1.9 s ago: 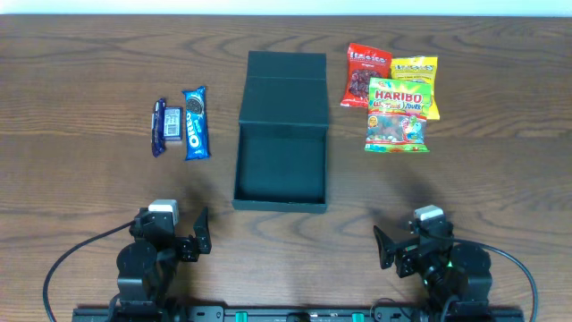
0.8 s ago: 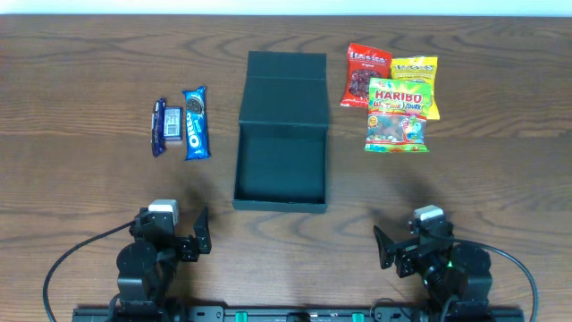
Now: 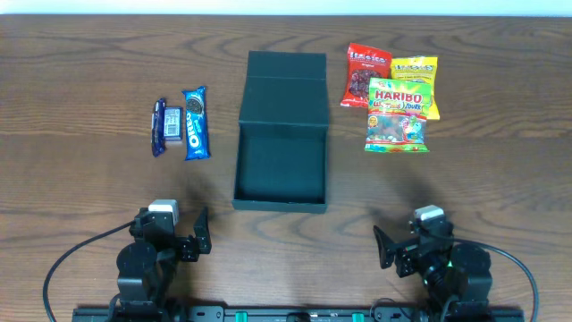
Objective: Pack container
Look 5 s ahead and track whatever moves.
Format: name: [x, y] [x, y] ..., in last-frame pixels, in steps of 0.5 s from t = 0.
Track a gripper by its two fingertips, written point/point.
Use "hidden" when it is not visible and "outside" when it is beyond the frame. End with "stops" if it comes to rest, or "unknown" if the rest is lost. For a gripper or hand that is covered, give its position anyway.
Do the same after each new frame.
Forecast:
green Haribo candy bag: [398, 115] [398, 115] [398, 115] [398, 115] [398, 115] [398, 115] [398, 117] [409, 118] [397, 126] [382, 130] [307, 147]
right gripper: [375, 226]/[412, 221] [378, 216]/[412, 222] [379, 204]/[411, 209] [380, 180]/[416, 186] [387, 141]/[424, 147] [387, 135]/[425, 141] [381, 134]/[431, 140] [390, 134]/[408, 138] [391, 141]/[408, 143] [388, 146]/[404, 148] [324, 162]/[334, 154]

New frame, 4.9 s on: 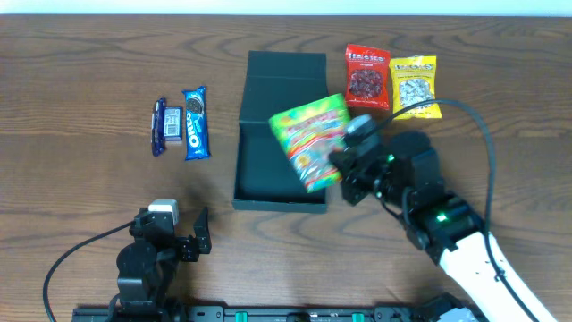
green Haribo candy bag: [315, 141] [276, 167] [277, 177] [282, 175] [282, 175] [283, 175] [283, 175] [283, 175] [287, 176] [292, 178] [297, 180]
dark green lidded box: [282, 132] [282, 132] [282, 132] [282, 132] [282, 132] [282, 132] [281, 132] [281, 132] [284, 133] [289, 135] [294, 137]
right gripper: [332, 158]/[341, 150] [296, 175]/[302, 169] [286, 175]/[293, 168] [293, 169]/[300, 160] [304, 187]/[316, 167] [325, 201]/[343, 183] [327, 198]/[341, 176] [329, 194]/[338, 170] [334, 186]/[348, 165] [340, 177]/[360, 162] [346, 168]/[373, 158]

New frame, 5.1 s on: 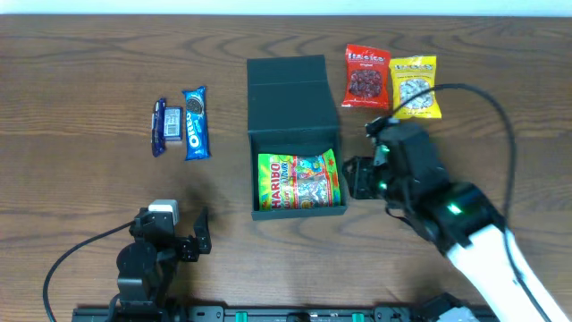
blue Oreo pack: [196, 123] [196, 123] [196, 123] [196, 123] [196, 123] [196, 123] [196, 123] [196, 123] [198, 123] [206, 120] [240, 104]
left gripper: [206, 208]/[164, 209] [206, 208]/[164, 209] [213, 204]/[172, 202] [221, 195]/[179, 191] [223, 175]/[182, 174] [220, 132]/[181, 132] [218, 120]/[182, 120] [217, 124]/[186, 124] [210, 128]/[189, 128] [212, 125]/[197, 124] [243, 115]/[227, 108]
right gripper: [347, 166]/[375, 157] [351, 183]/[396, 175] [352, 187]/[400, 180] stops

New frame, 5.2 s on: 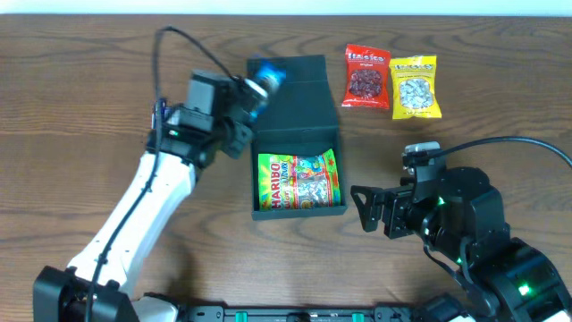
blue Oreo pack: [253, 98] [304, 143] [298, 146] [293, 153] stops
left gripper: [255, 111]/[240, 101] [295, 156]/[290, 137] [293, 157]/[292, 135] [285, 162]/[287, 129] [272, 157]/[251, 131] [248, 174]/[213, 154] [236, 181]/[200, 166] stops
right gripper: [352, 188]/[400, 181] [352, 188]/[400, 181] [352, 188]/[400, 181] [352, 188]/[400, 181] [352, 188]/[400, 181] [352, 188]/[400, 181] [359, 179]/[409, 174] [391, 132]/[445, 136] [399, 88]/[454, 99] [403, 91]/[444, 99] [406, 94]/[434, 100]

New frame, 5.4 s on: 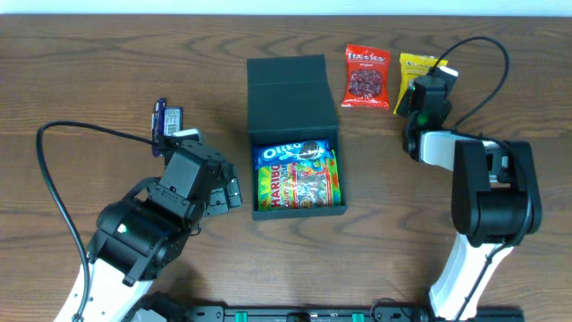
yellow candy bag: [419, 87] [425, 97] [421, 107] [382, 114] [308, 155] [319, 165] [324, 165] [329, 165] [315, 183] stops
right gripper: [408, 96]/[425, 100] [418, 100]/[434, 105] [421, 106]/[436, 109] [394, 117]/[408, 115] [323, 150]/[332, 143] [330, 161]/[340, 154] [330, 163]/[341, 155] [331, 165]/[342, 157] [316, 154]/[349, 165] [319, 176]/[340, 168] [316, 186]/[330, 173]

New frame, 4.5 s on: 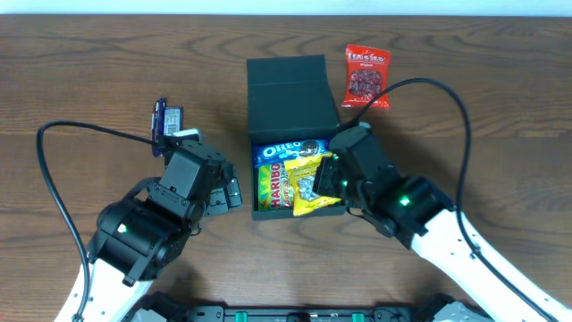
right gripper: [319, 176]/[340, 168] [316, 186]/[330, 173] [311, 189]/[322, 175] [309, 187]/[320, 173] [312, 180]/[325, 167] [318, 171]/[333, 158] [324, 161]/[341, 148] [340, 127]/[375, 125] [349, 89]/[407, 95] [349, 89]/[401, 95] [357, 87]/[387, 91]

